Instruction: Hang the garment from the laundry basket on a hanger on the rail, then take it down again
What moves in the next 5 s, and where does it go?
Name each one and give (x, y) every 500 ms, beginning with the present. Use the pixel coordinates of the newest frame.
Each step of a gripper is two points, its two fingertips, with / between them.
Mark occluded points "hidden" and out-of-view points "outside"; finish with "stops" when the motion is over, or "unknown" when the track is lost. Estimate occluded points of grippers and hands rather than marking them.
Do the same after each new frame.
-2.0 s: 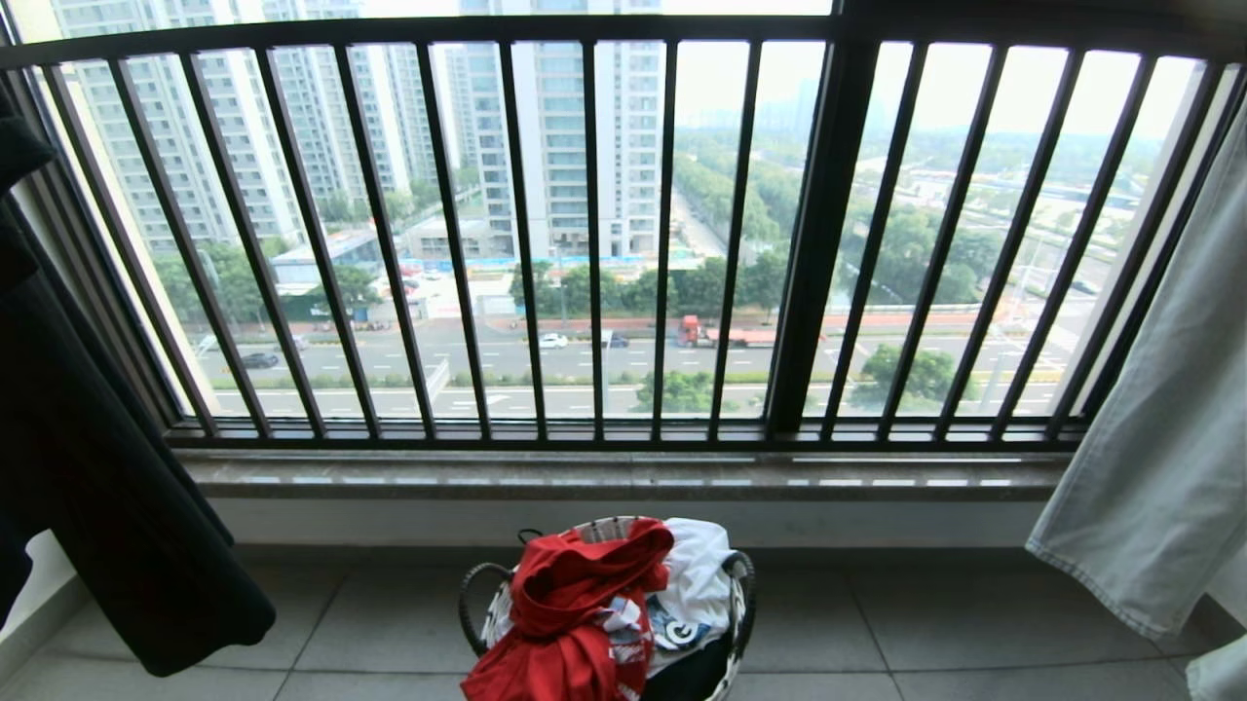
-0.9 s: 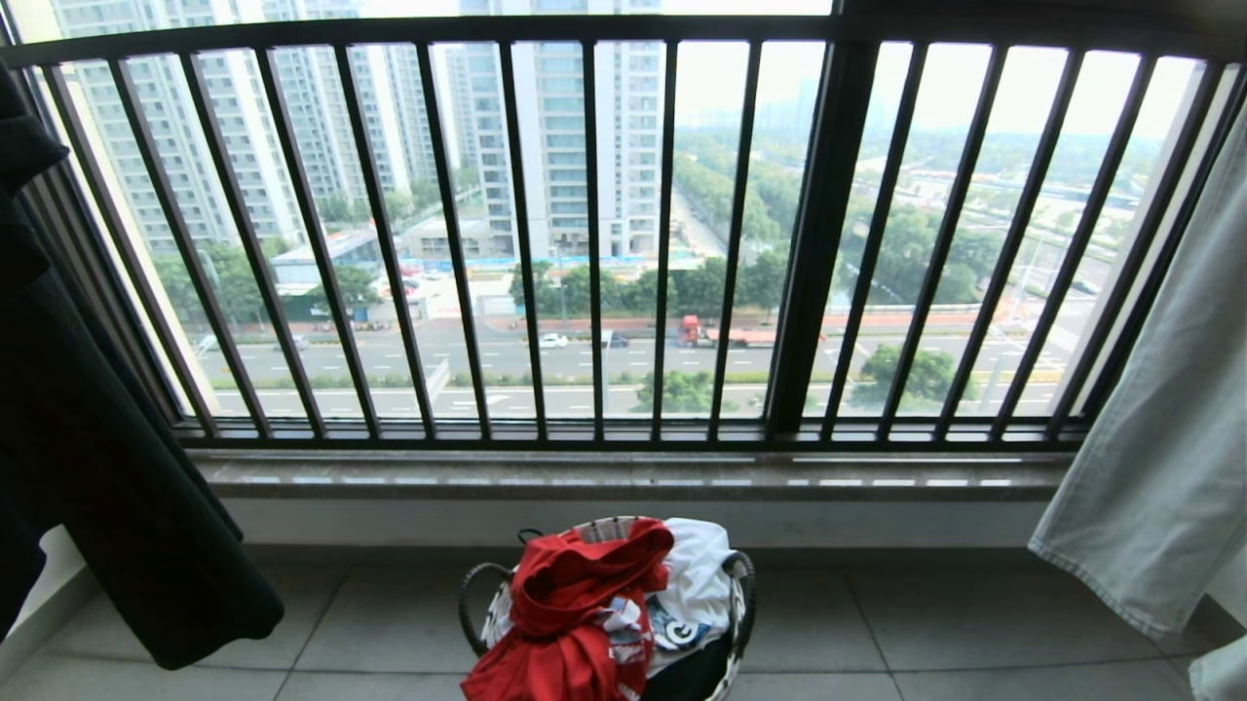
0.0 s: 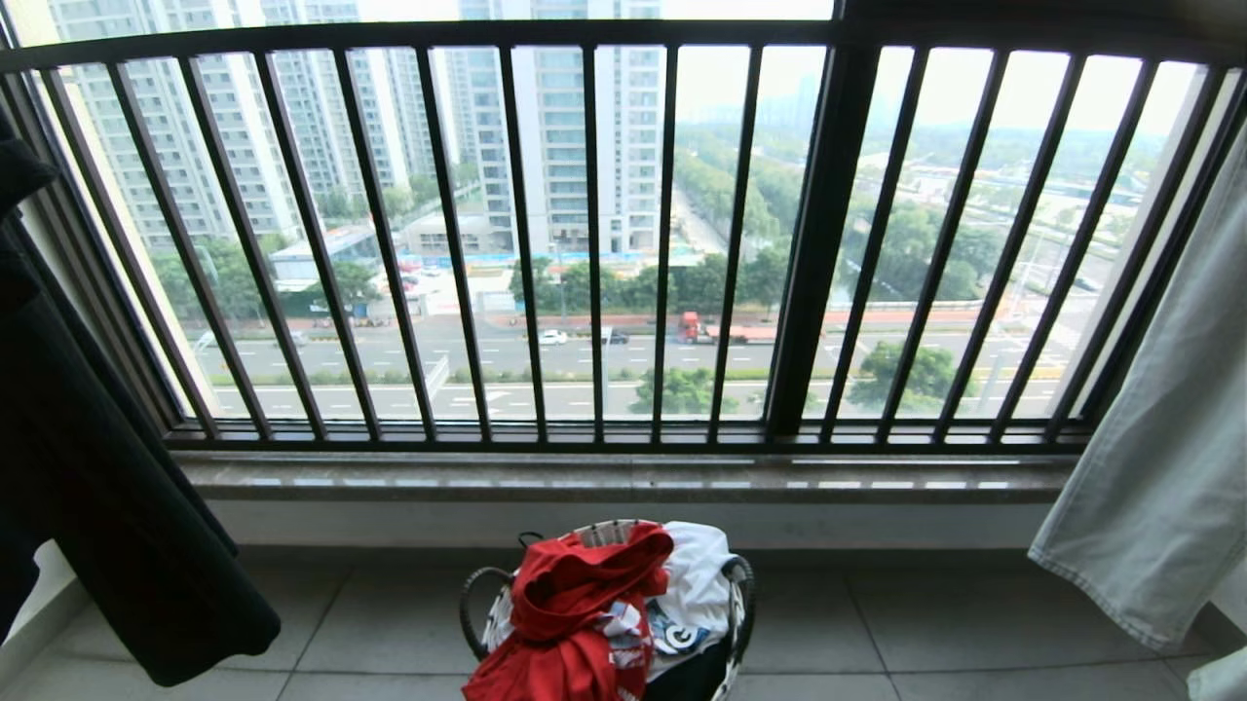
white wire hanger: hidden hidden (1033, 4) (1071, 71) (1076, 171) (1062, 250) (1047, 307) (1042, 341) (1031, 352) stops
red T-shirt: (567, 627) (573, 656) (579, 676) (585, 682) (590, 689) (594, 694) stops

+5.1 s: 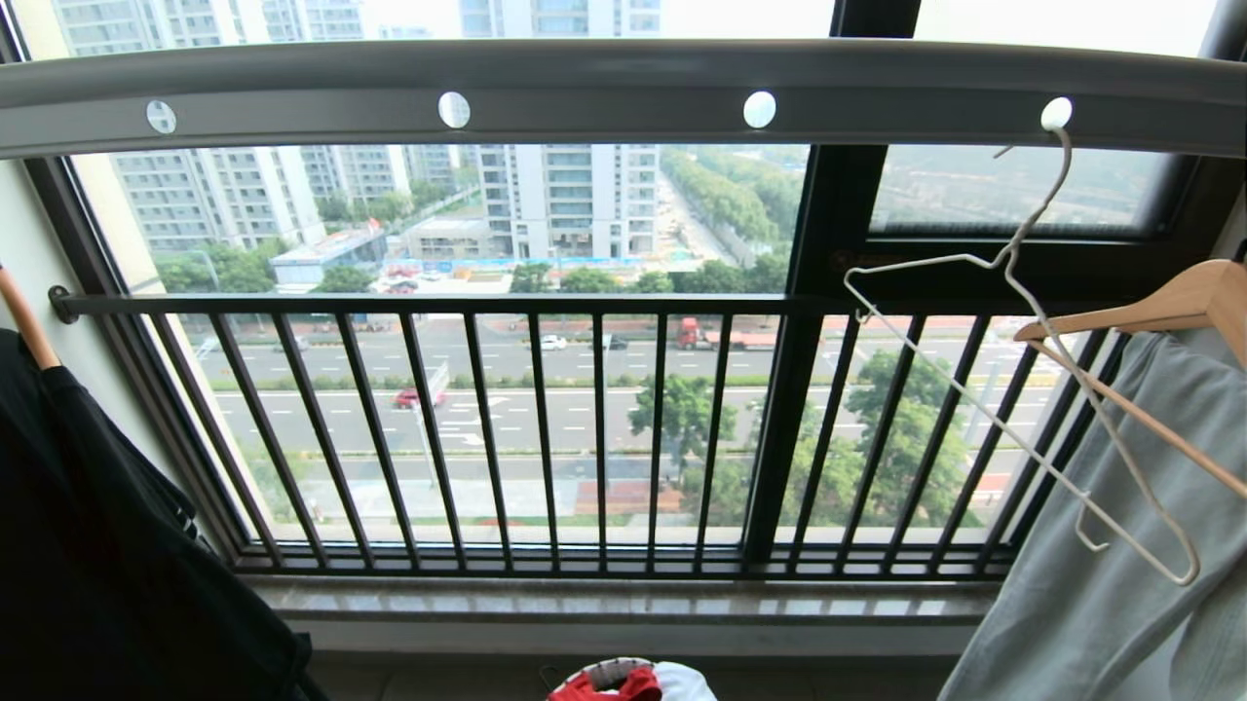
white wire hanger: (1023, 356) (1028, 361) (1025, 359) (1031, 360) (1029, 359) (1029, 359) (1022, 358) (1016, 357) (1020, 355) (1074, 353) (1109, 364)
robot's right gripper: outside outside outside outside (1142, 401)/(1194, 370) (1004, 388)/(1074, 363) (956, 386)/(1036, 371) (942, 385)/(1032, 378) (971, 384)/(1019, 379) (992, 382)/(1005, 381) (1003, 391)/(1015, 389)

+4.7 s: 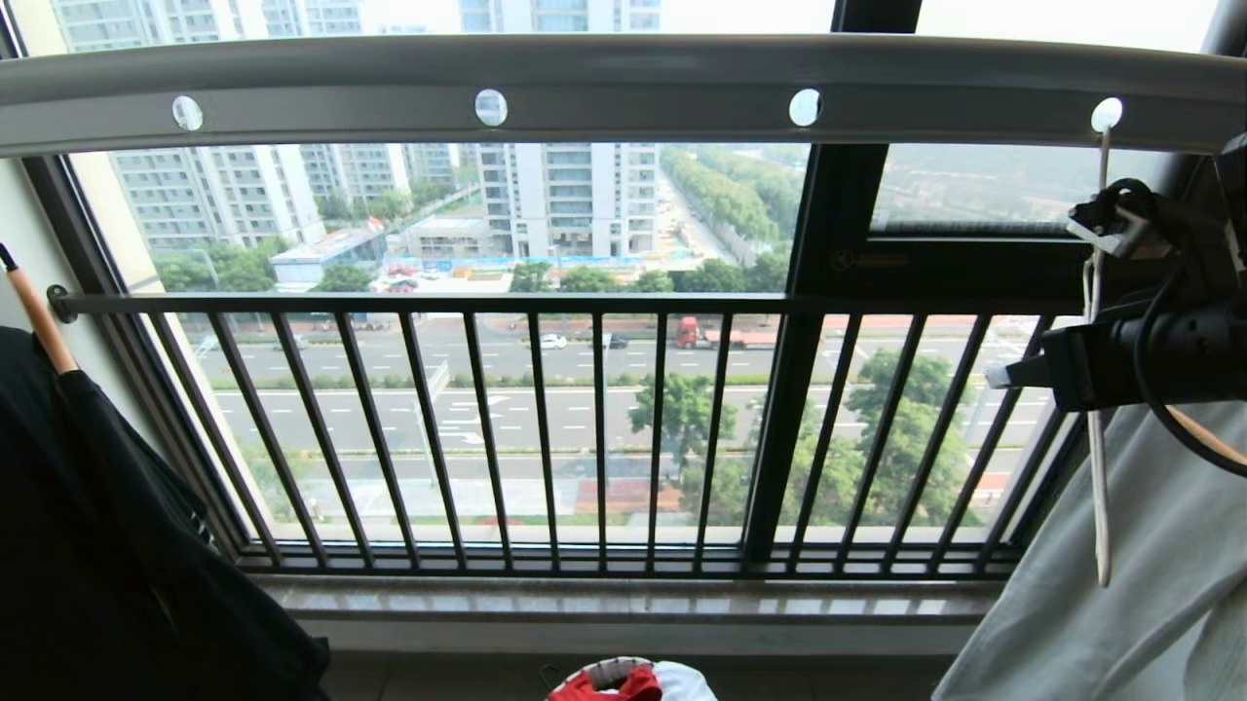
white wire hanger: (1097, 352) (1115, 370) (1132, 387) (1143, 412) (1141, 452) (1116, 487) (1030, 511) (926, 538) (868, 555) stops
robot's right gripper: (993, 384)/(1006, 383) (1008, 391)/(1020, 388) (1011, 388)/(1022, 384) (1031, 410)/(1042, 404) (1055, 498)/(1061, 488) (1039, 568)/(1043, 556) (962, 575)/(964, 561) (888, 646)/(885, 625) (859, 669)/(855, 648) stops

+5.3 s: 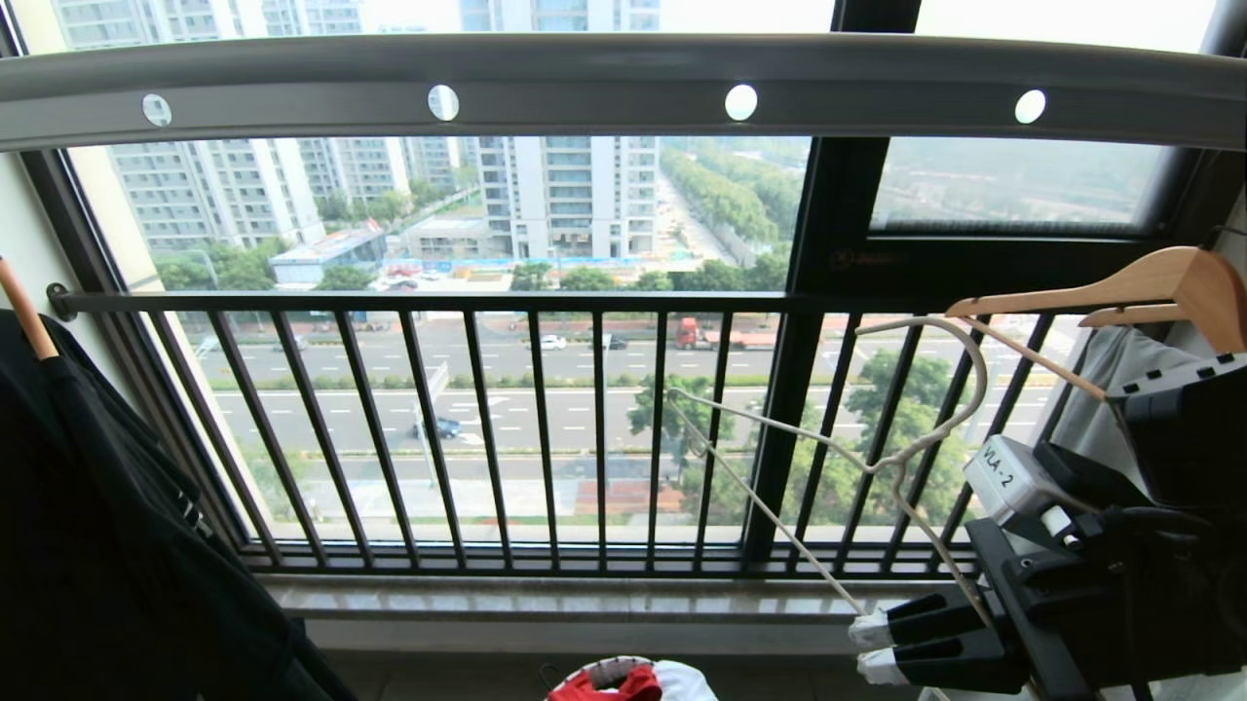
white wire hanger: (869, 547) (869, 547) (871, 544) (873, 541) (874, 541) (876, 540) (879, 538) (884, 535) (889, 534) (894, 534) (899, 535)
red T-shirt: (600, 699) (598, 697) (595, 695) (592, 693) (589, 689) (586, 684) (582, 676) (576, 662) (572, 650) (570, 639) (568, 629)

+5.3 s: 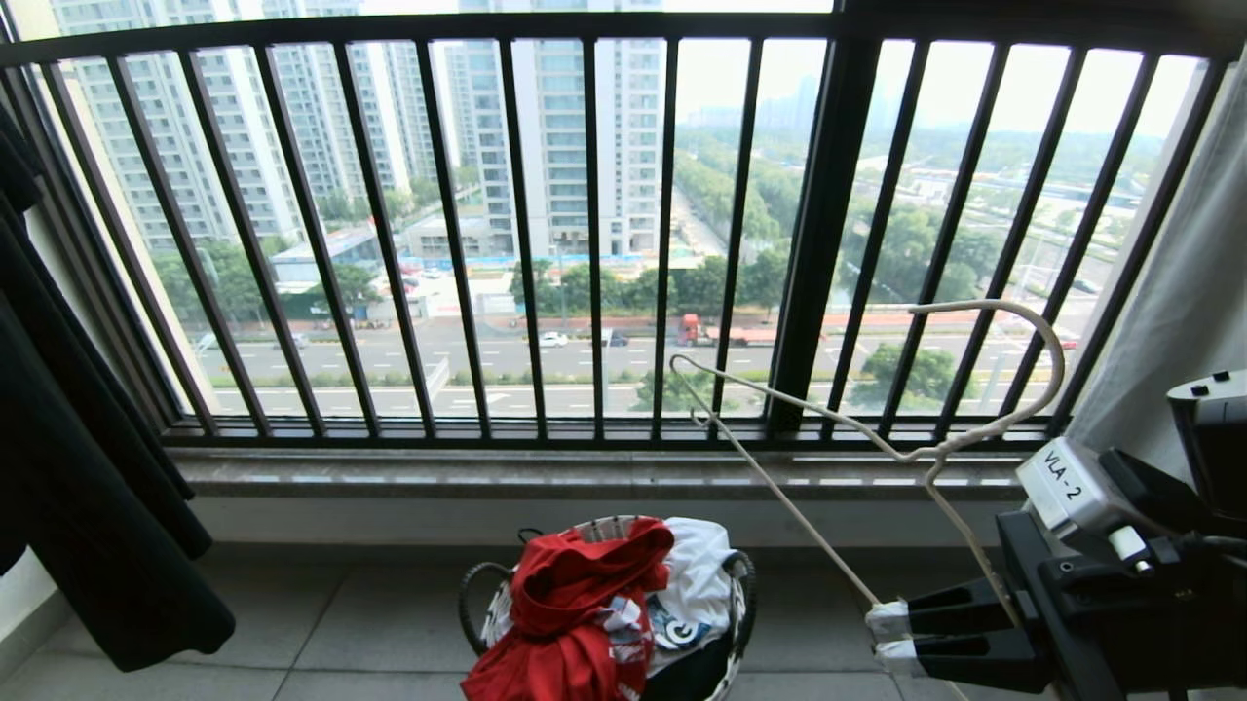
white wire hanger: (902, 535) (923, 538) (940, 538) (950, 534) (953, 528) (955, 524) (961, 516) (966, 514) (968, 511) stops
red T-shirt: (567, 623) (567, 623) (567, 623) (567, 623) (567, 623) (567, 623) (567, 623) (567, 620) (566, 606) (564, 592) (563, 579)
robot's right gripper: (881, 650)/(877, 628) (899, 661)/(894, 637) (907, 660)/(902, 636) (912, 660)/(907, 636) (912, 653)/(907, 629) (914, 645)/(910, 622) (913, 636)/(909, 613) (917, 636)/(913, 613) stops

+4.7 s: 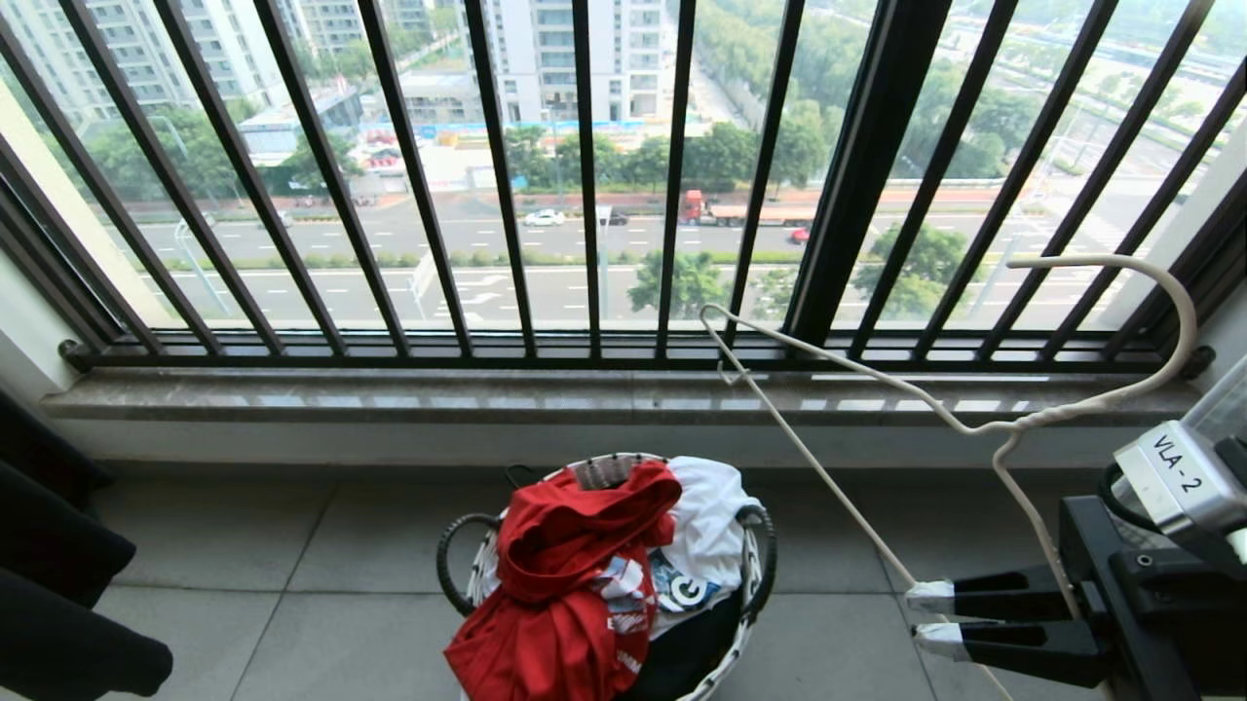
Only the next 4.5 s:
white wire hanger: (970, 508) (979, 504) (988, 500) (1007, 493) (1034, 485) (1055, 480) (1064, 475) (1058, 468) (1038, 462) (1022, 463)
red T-shirt: (563, 586) (561, 574) (558, 562) (556, 554) stops
robot's left gripper: outside outside outside outside outside outside outside/(5, 674) (219, 520)/(223, 521) (443, 508)/(446, 510) (482, 504)/(508, 521)
robot's right gripper: (920, 634)/(916, 611) (926, 630)/(921, 607) (933, 629)/(928, 605) (936, 630)/(932, 605) (959, 622)/(954, 596) (988, 624)/(983, 597) (989, 620)/(983, 593) (986, 608)/(982, 582) (959, 592)/(956, 568) (948, 585)/(946, 563)

